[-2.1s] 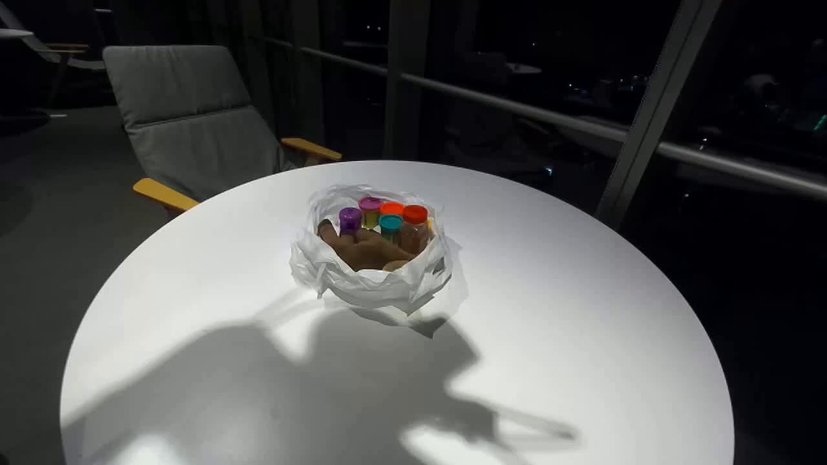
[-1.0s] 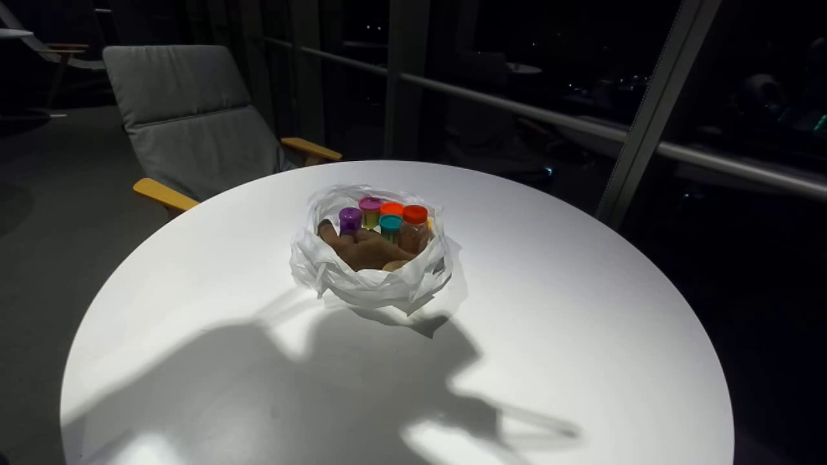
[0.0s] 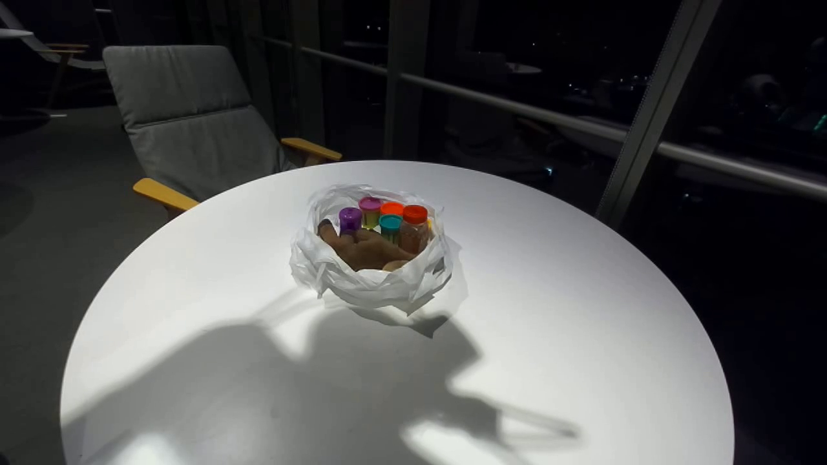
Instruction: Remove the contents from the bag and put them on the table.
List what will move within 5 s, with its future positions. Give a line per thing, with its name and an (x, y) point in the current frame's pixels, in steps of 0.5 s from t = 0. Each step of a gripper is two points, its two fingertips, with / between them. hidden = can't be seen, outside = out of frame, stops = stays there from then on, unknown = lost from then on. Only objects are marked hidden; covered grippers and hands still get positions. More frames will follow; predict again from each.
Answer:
gripper: outside (539, 26)/(381, 41) (460, 153)/(384, 149) (438, 188)/(383, 172) (443, 193)/(392, 179) (443, 192)/(392, 178) (444, 202)/(393, 189) (445, 213)/(397, 201) (436, 223)/(390, 210) (432, 227)/(405, 220) (431, 216)/(408, 210)

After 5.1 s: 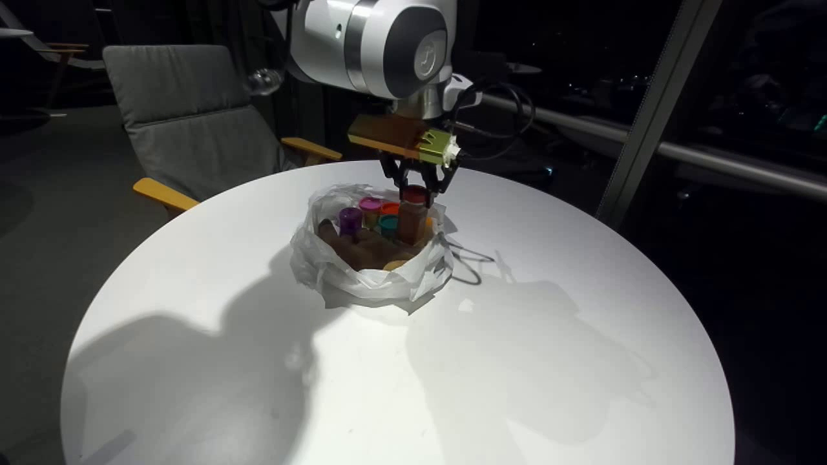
spice jar with red lid: (412, 214) (439, 240) (456, 271) (454, 315) (467, 343) (471, 332) (477, 315) (486, 296) (485, 303) stops
gripper: (429, 206)/(406, 199) (455, 196)/(430, 186) (484, 264)/(454, 244) (472, 296)/(442, 271) (498, 341)/(469, 319) (500, 331)/(471, 312) (507, 302)/(478, 286) (510, 292)/(482, 276) (510, 296)/(484, 279) (511, 306)/(480, 286) (513, 281)/(463, 251)

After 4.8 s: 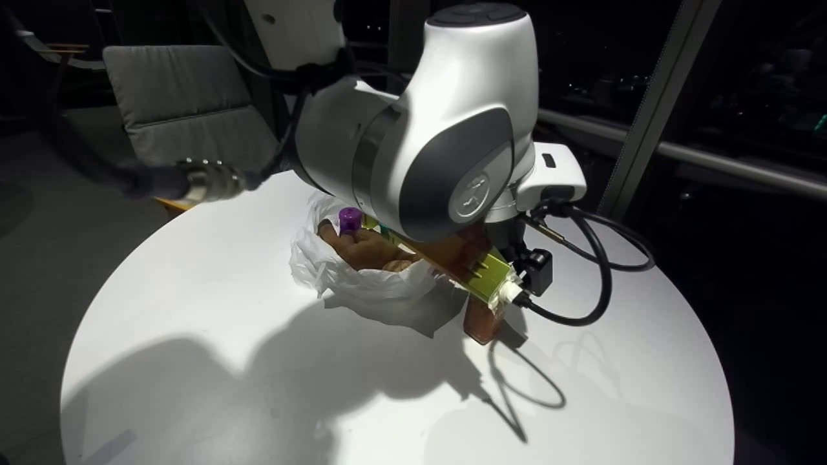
brown plush moose: (372, 252) (372, 252) (372, 252) (372, 252) (372, 252) (372, 252) (372, 252) (372, 252) (372, 252) (368, 252) (348, 253)
white plastic bag: (372, 252) (372, 252) (372, 252) (372, 252) (372, 252) (372, 252) (372, 252) (372, 252) (372, 252) (370, 252) (354, 253)
gripper: (520, 296)/(473, 267) (468, 248)/(417, 220) (394, 201)/(345, 172) (395, 210)/(347, 180) (393, 213)/(346, 183) (370, 219)/(337, 190) (376, 234)/(356, 206) (384, 254)/(368, 226) (394, 261)/(379, 233) (388, 262)/(381, 246) (364, 260)/(362, 256)

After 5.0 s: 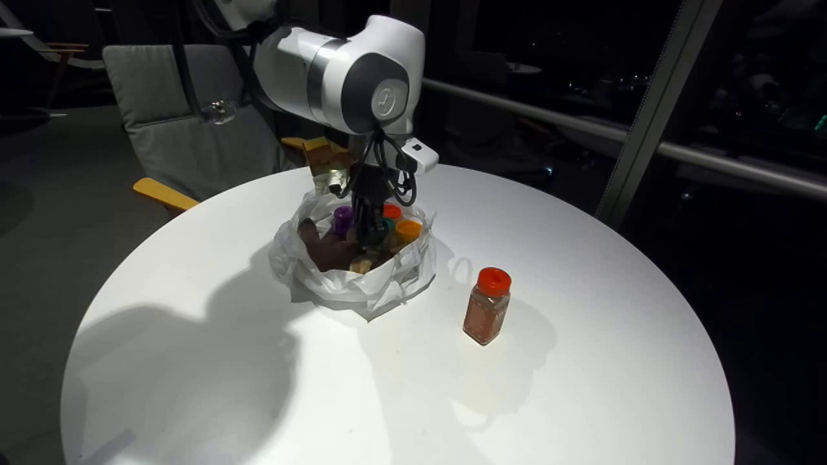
brown plush moose: (348, 253) (363, 234) (372, 202) (345, 243) (326, 333) (351, 393) (406, 392) (438, 399) stops
gripper: (364, 260)/(362, 256) (367, 240)/(366, 236) (394, 189)/(391, 186) (357, 223)/(353, 220) (345, 334)/(340, 329) (377, 380)/(372, 376) (434, 377)/(429, 372) (468, 342)/(446, 329) (435, 202)/(397, 203) (390, 188)/(357, 178) (379, 223)/(348, 208)

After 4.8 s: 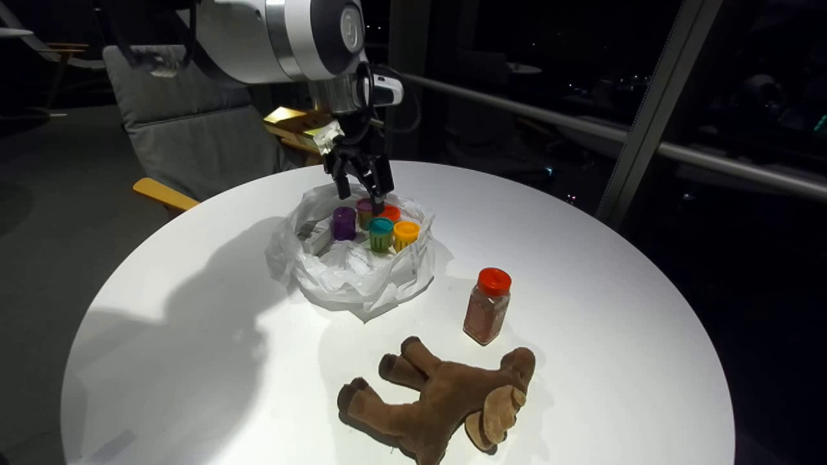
small tub with teal lid: (381, 235) (381, 235) (381, 235) (381, 235) (380, 235) (383, 230) (386, 223) (390, 225) (377, 280) (363, 325) (360, 333)
gripper: (379, 213)/(347, 199) (384, 227)/(354, 211) (395, 234)/(366, 217) (393, 238)/(366, 219) (392, 242)/(367, 223) (389, 244)/(375, 234) (392, 230)/(377, 223) (406, 230)/(388, 221) (392, 294)/(373, 278) (380, 332)/(361, 315) (367, 349)/(345, 333)

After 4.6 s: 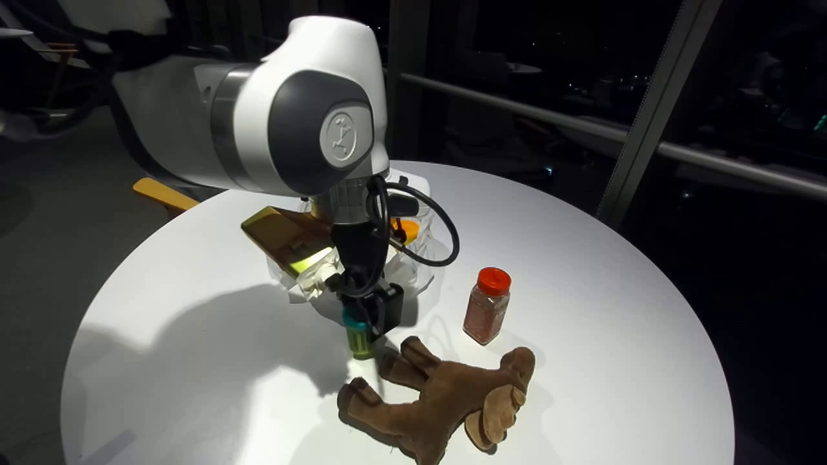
gripper: (375, 340)/(355, 324) (367, 347)/(346, 332) (380, 339)/(342, 317) (381, 284)/(335, 264) (378, 199)/(333, 184) (365, 219)/(329, 201) (378, 243)/(348, 224) (401, 251)/(373, 233) (416, 242)/(390, 223) stops

